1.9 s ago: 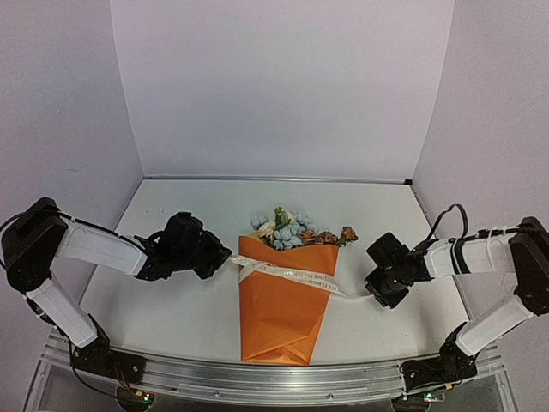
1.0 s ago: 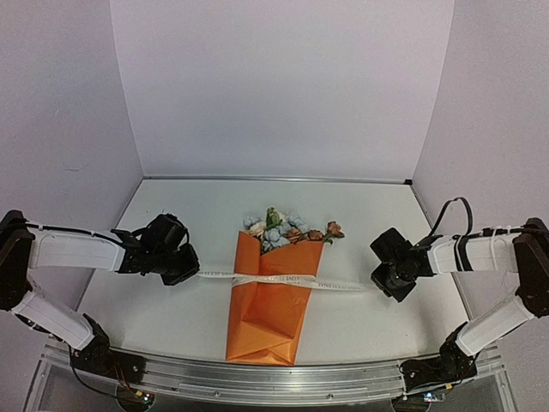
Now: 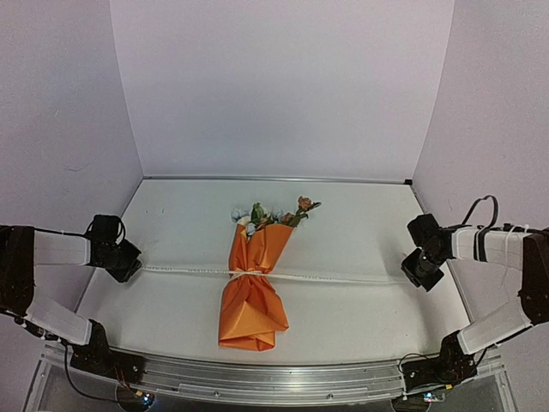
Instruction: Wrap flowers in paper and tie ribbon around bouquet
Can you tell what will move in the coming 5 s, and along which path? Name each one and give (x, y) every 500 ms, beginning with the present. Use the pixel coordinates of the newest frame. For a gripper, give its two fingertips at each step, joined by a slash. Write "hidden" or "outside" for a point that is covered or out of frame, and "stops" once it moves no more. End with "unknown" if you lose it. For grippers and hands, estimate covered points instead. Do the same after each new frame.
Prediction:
bouquet in orange paper: (256, 277) (262, 275) (261, 271) (265, 277) (259, 277) (259, 277) (262, 277) (280, 269) stops
cream printed ribbon: (261, 275) (265, 273) (267, 268) (271, 277) (279, 282) (279, 282) (280, 281) (290, 270) stops
left gripper: (142, 264)/(140, 267) (141, 257)/(139, 260) (138, 244)/(136, 246) (142, 251)/(137, 257) (144, 230)/(127, 250) (208, 236)/(189, 246) (250, 258)/(233, 264) (266, 249)/(247, 254) (241, 263)/(227, 270) (248, 270)/(234, 276) (248, 252)/(245, 255)
right gripper: (405, 274)/(408, 278) (423, 279)/(426, 283) (431, 278)/(433, 281) (432, 282)/(438, 289) (421, 274)/(439, 294) (376, 259)/(402, 272) (366, 262)/(393, 271) (360, 266)/(386, 272) (338, 274)/(353, 278) (331, 281)/(346, 286) (316, 286)/(331, 292)

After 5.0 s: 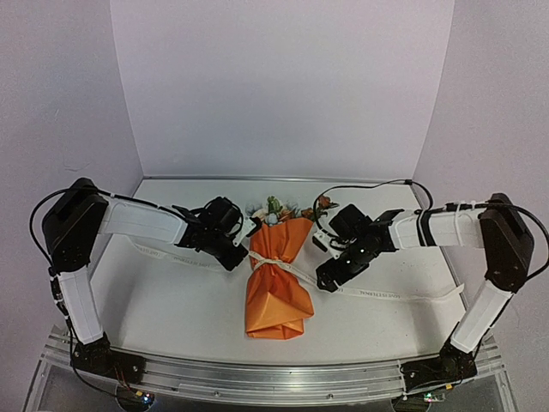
bouquet in orange paper: (280, 269) (270, 269) (254, 266) (235, 262) (231, 262) (241, 265) (246, 266) (246, 265) (262, 262) (276, 262) (280, 266)
cream printed ribbon: (290, 270) (287, 270) (278, 274) (267, 278) (267, 278) (279, 275) (284, 274) (284, 272) (290, 266) (295, 263) (285, 267)
left gripper: (248, 252)/(245, 256) (246, 242)/(244, 245) (230, 241)/(228, 245) (211, 243)/(209, 248) (206, 247)/(205, 252) (218, 255)/(217, 259) (225, 258)/(223, 261) (225, 258)/(224, 262) (223, 249)/(222, 254) (228, 257)/(227, 260) (233, 259)/(232, 262)
right gripper: (317, 286)/(332, 292) (302, 288)/(316, 299) (318, 284)/(329, 295) (341, 279)/(348, 288) (334, 278)/(341, 288) (294, 282)/(305, 295) (263, 283)/(277, 297) (261, 270)/(266, 277) (277, 257)/(281, 263) (319, 266)/(322, 270) (335, 277)/(337, 281)

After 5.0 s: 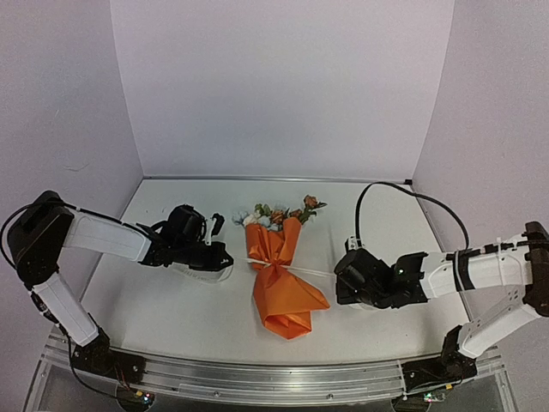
bouquet in orange paper: (280, 266) (279, 271) (279, 273) (271, 277) stops
cream printed ribbon: (285, 268) (283, 273) (281, 275) (281, 284) (289, 288) stops
left gripper: (233, 259)/(232, 263) (231, 264)/(230, 268) (231, 264)/(230, 267) (241, 256)/(240, 260) (267, 262)/(265, 266) (291, 279)/(289, 283) (305, 277)/(302, 282) (305, 293)/(303, 297) stops
right gripper: (336, 277)/(338, 282) (332, 283)/(334, 287) (333, 285)/(335, 289) (340, 285)/(348, 305) (335, 281)/(344, 300) (333, 285)/(342, 291) (339, 286)/(350, 291) (368, 299)/(389, 302) (375, 306)/(393, 312) (376, 286)/(381, 290) (355, 245)/(359, 248)

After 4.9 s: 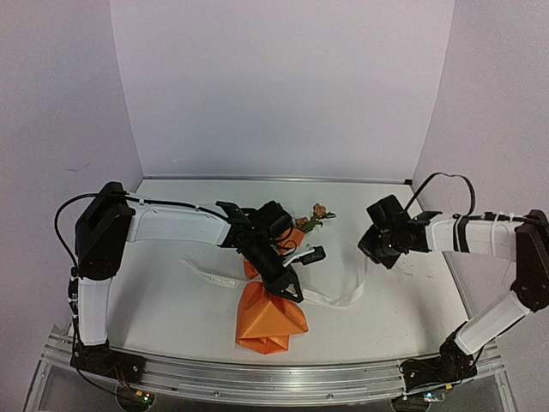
cream printed ribbon: (294, 289) (283, 279) (280, 277) (280, 276) (280, 274) (276, 273) stops
left gripper: (303, 299)/(300, 302) (313, 288)/(309, 292) (319, 293)/(315, 297) (317, 292)/(312, 296) (302, 260)/(297, 266) (261, 216)/(258, 223) (252, 216)/(258, 226) (267, 221)/(272, 227) (283, 225)/(287, 227) (277, 219)/(278, 222) (270, 215)/(269, 218)
right gripper: (360, 249)/(364, 252) (324, 216)/(328, 220) (308, 203)/(312, 207) (305, 207)/(309, 210) (296, 214)/(299, 218) (278, 213)/(281, 216) (275, 214)/(278, 217) (273, 214)/(276, 218) (271, 215)/(274, 218) (278, 215)/(290, 224) (288, 216)/(309, 229)

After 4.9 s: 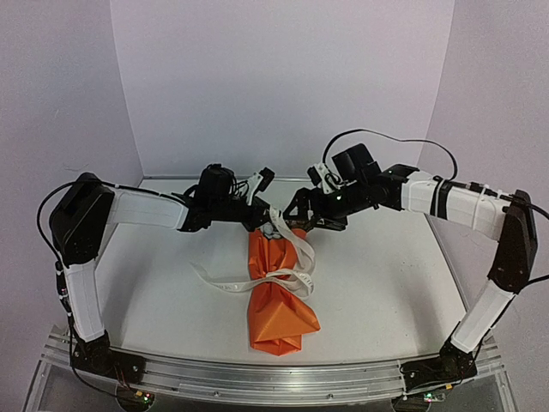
cream printed ribbon: (274, 270) (272, 268) (271, 268) (269, 269) (265, 269) (264, 269) (263, 271) (263, 273) (261, 274) (266, 276) (271, 277)
left gripper: (271, 214)/(270, 217) (264, 218)/(262, 222) (255, 222)/(253, 225) (246, 227)/(244, 231) (236, 238)/(234, 241) (233, 234)/(230, 238) (233, 239)/(230, 243) (235, 244)/(231, 249) (245, 253)/(242, 257) (266, 251)/(263, 254) (283, 246)/(280, 250)
right gripper: (283, 215)/(305, 230) (309, 220)/(326, 227) (325, 230)/(338, 236) (330, 243)/(342, 249) (317, 256)/(331, 263) (304, 275)/(320, 280) (302, 287)/(313, 291) (307, 286)/(312, 290) (299, 258)/(301, 262) (291, 249)/(294, 252) (288, 245)/(290, 248)

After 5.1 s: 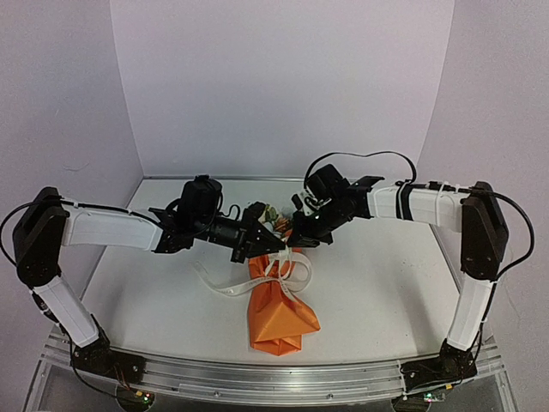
left gripper: (286, 245)/(282, 250) (306, 267)/(297, 274) (309, 272)/(294, 280) (293, 248)/(288, 254) (283, 247)/(286, 253) (283, 246)/(286, 255) (280, 243)/(280, 249) (274, 239)/(273, 243) stops
right gripper: (287, 244)/(290, 246) (287, 246)/(290, 249) (290, 245)/(292, 247) (289, 242)/(292, 245) (284, 244)/(286, 247) (283, 245)/(286, 247) (283, 256)/(289, 261) (276, 273)/(284, 278) (274, 277)/(279, 281) stops

